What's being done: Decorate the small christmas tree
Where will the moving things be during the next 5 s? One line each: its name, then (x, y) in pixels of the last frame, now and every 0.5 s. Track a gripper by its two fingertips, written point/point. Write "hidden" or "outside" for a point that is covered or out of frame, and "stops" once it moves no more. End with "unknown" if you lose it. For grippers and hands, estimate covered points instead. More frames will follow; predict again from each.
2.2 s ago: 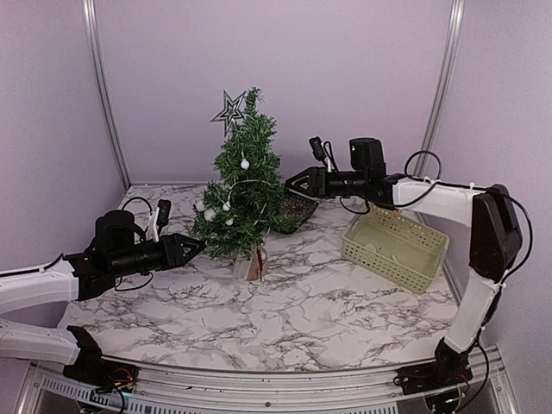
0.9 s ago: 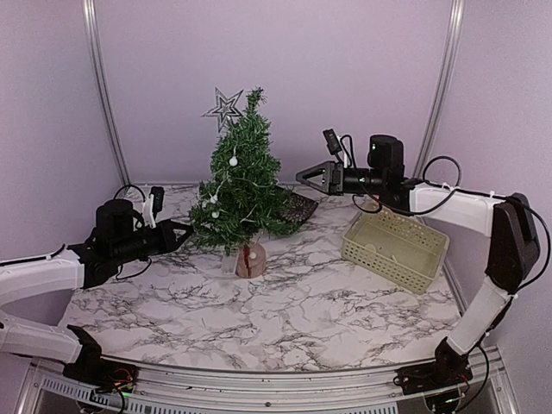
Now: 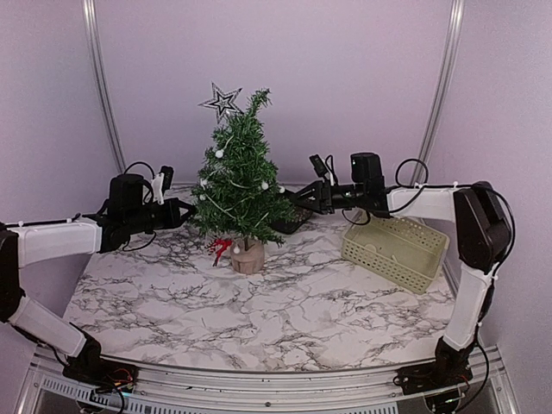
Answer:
robot's left gripper: (194, 209)/(194, 209) (195, 206)/(195, 206) (197, 201)/(199, 200) (176, 196)/(187, 191) (158, 227)/(168, 220) (178, 270)/(186, 262) (208, 274)/(216, 267) (224, 270)/(230, 264) (231, 268)/(235, 263) (231, 263)/(234, 258) (229, 255)/(233, 250)
robot's right gripper: (291, 200)/(294, 204) (289, 209)/(289, 209) (290, 217)/(290, 217) (292, 223)/(292, 223) (294, 224)/(294, 224) (309, 214)/(313, 217) (279, 230)/(284, 233) (265, 244)/(270, 247) (261, 248)/(263, 249) (265, 256)/(266, 257) (262, 265)/(263, 265)

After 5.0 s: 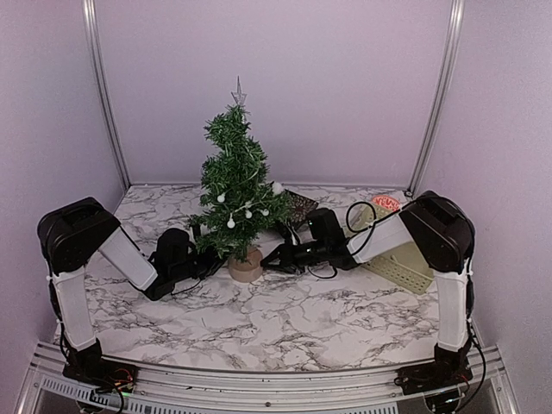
wooden heart ornament: hidden hidden (369, 252) (369, 252) (368, 252) (368, 252) (375, 248) (375, 248) (372, 244) (373, 221) (332, 228)
robot's left gripper: (229, 255)/(233, 250) (219, 256)/(226, 248) (193, 262)/(202, 252) (178, 258)/(190, 249) (178, 255)/(190, 246) (175, 255)/(189, 246) (173, 256)/(187, 248) (174, 256)/(187, 248) (174, 256)/(187, 248) (163, 239)/(176, 230) (140, 227)/(153, 225)
robot's right gripper: (262, 265)/(263, 266) (273, 261)/(275, 262) (319, 221)/(322, 222) (371, 227)/(378, 229) (355, 249)/(363, 248) (372, 250)/(380, 247) (375, 231)/(384, 231) (367, 239)/(376, 239) (369, 236)/(369, 236) (375, 211)/(375, 211) (337, 205)/(337, 205)

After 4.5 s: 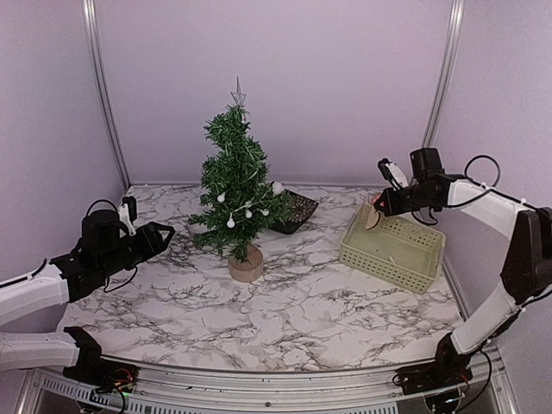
wooden heart ornament: (373, 219) (329, 228) (283, 273) (256, 293) (249, 292) (248, 288) (248, 281) (250, 274) (247, 269) (244, 270) (239, 278)
robot's left gripper: (159, 237)/(173, 230) (139, 226)/(152, 225) (170, 251)/(180, 261) (216, 274)/(226, 289) (232, 273)/(239, 280) (229, 270)/(229, 270) (231, 263)/(231, 263) (233, 256)/(233, 256) (231, 256)/(231, 256) (225, 251)/(233, 254) (211, 252)/(228, 260)
robot's right gripper: (374, 206)/(374, 206) (329, 210)/(329, 210) (268, 273)/(268, 273) (249, 280)/(249, 280) (244, 276)/(244, 276) (245, 274)/(245, 274) (249, 267)/(249, 267) (252, 253)/(252, 253) (247, 254)/(247, 254) (249, 249)/(251, 248) (252, 261)/(258, 257)

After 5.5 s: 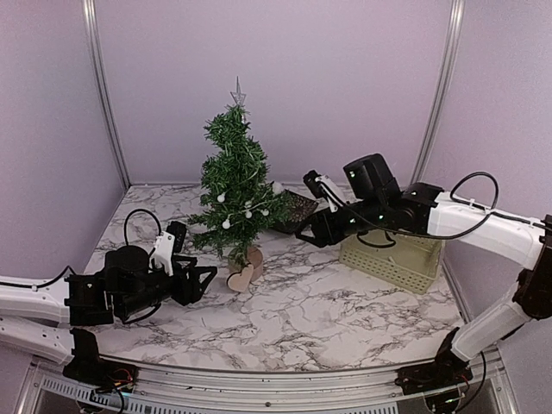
white candy cane ornament: (395, 265) (395, 265) (395, 265) (394, 260) (390, 249) (379, 229) (337, 267) hidden hidden hidden hidden
robot's left gripper: (196, 261)/(216, 270) (198, 264)/(218, 273) (196, 262)/(216, 271) (197, 258)/(216, 267) (200, 252)/(219, 263) (221, 256)/(236, 277) (278, 265)/(286, 298) (308, 285)/(304, 311) (303, 305)/(296, 321) (299, 309)/(298, 311) (287, 291)/(287, 293)
robot's right gripper: (297, 234)/(311, 228) (386, 230)/(399, 231) (387, 262)/(399, 261) (389, 263)/(394, 262) (382, 239)/(383, 239) (370, 213)/(371, 213) (325, 252)/(325, 252) (292, 284)/(293, 284) (278, 295)/(279, 296) (271, 298)/(274, 299) (280, 259)/(287, 265)

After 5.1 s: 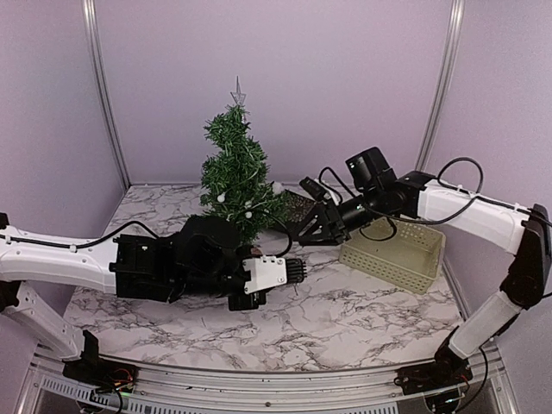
white candy cane ornament: hidden (261, 237) (263, 230) (267, 227) (268, 224) (266, 224) (263, 226) stops
robot's left gripper: (283, 278)/(283, 280) (264, 235)/(265, 236) (267, 226)/(268, 226) (271, 221)/(272, 221) (272, 219)/(273, 219) (271, 218)/(272, 218) (267, 220)/(268, 220) (264, 221)/(265, 222) stops
robot's right gripper: (292, 239)/(299, 244) (314, 205)/(317, 200) (297, 221)/(301, 208) (292, 211)/(296, 194) (281, 220)/(284, 209) (284, 209)/(284, 209) (281, 205)/(281, 205) (280, 203)/(280, 203) (277, 205)/(278, 204) (279, 212)/(281, 205) (285, 218)/(285, 217)

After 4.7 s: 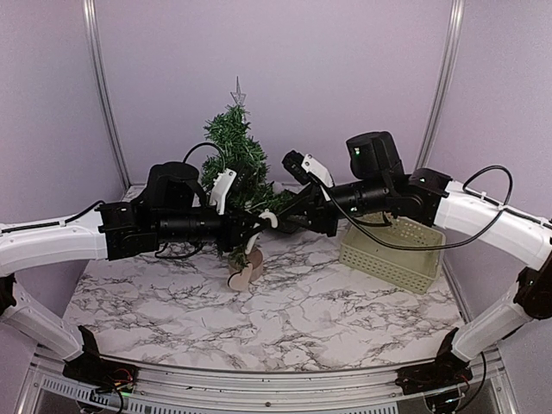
white candy cane ornament: (260, 229) (261, 229) (261, 226) (260, 218) (258, 215) (259, 222) (261, 227) (263, 227) (260, 227) (256, 227) (251, 238)
robot's left gripper: (265, 224)/(265, 224) (265, 225)/(266, 225) (267, 219)/(267, 220) (263, 215)/(264, 215) (261, 210)/(261, 210) (264, 224)/(264, 224) (265, 221)/(265, 221) (267, 223)/(268, 223) (265, 222)/(265, 223) (261, 221)/(262, 222) (254, 234)/(255, 235)
robot's right gripper: (281, 217)/(283, 211) (286, 216)/(286, 216) (288, 200)/(288, 200) (283, 190)/(283, 190) (279, 188)/(279, 188) (282, 197)/(282, 197) (285, 200)/(285, 200) (288, 208)/(288, 208) (286, 210)/(286, 210) (282, 204)/(282, 204) (279, 197)/(279, 197)

